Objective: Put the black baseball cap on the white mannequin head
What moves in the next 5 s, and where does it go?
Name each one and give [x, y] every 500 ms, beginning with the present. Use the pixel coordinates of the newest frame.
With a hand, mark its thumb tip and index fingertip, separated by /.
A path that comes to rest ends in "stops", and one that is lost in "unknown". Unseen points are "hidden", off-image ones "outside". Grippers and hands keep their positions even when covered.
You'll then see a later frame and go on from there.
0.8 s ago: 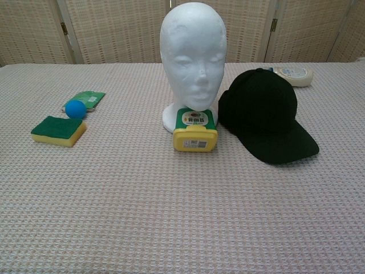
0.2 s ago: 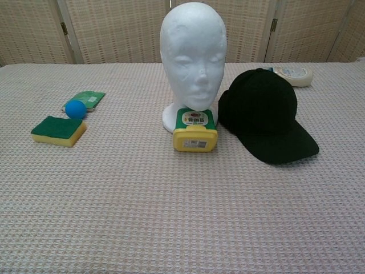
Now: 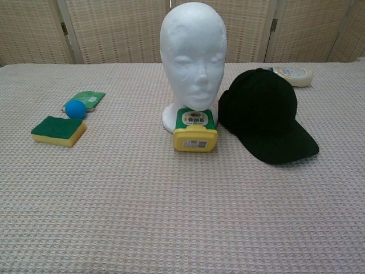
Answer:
black baseball cap: [266, 116] [266, 116] [266, 116] [266, 116] [266, 116] [265, 113] [269, 98] [299, 42] [289, 7] [235, 0] [207, 0]
right robot hand: outside outside [331, 170]/[312, 126] [304, 166]/[294, 127] [296, 159]/[289, 128] [293, 152]/[288, 129] [302, 130]/[297, 112] outside outside outside [220, 0]/[197, 0]

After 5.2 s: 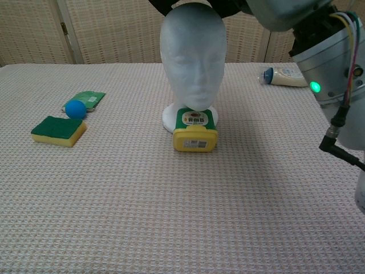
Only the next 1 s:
black baseball cap: [200, 0] [191, 13] [190, 33]
right robot hand: [220, 0]/[197, 0] [210, 24]/[185, 0] [228, 40]/[200, 0]

